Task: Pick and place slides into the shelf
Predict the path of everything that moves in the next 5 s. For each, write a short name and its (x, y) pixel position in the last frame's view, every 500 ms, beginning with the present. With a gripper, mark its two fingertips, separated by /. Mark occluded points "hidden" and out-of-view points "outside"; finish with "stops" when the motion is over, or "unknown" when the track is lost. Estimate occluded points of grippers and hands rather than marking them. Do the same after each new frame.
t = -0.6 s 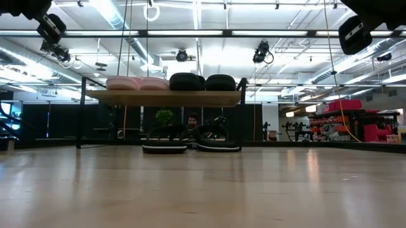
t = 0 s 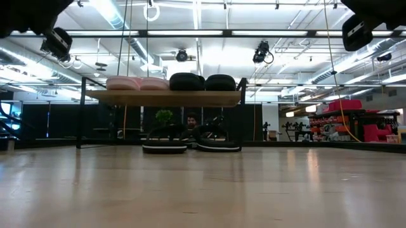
robot's left gripper: outside (71, 25)/(68, 22) (71, 28)/(68, 25) stops
robot's right gripper: outside (346, 13)/(345, 13) (346, 12)/(345, 13) (349, 12)/(349, 13) (350, 19)/(349, 20) (353, 11)/(353, 12) (354, 27)/(353, 27) (353, 30)/(353, 30) stops

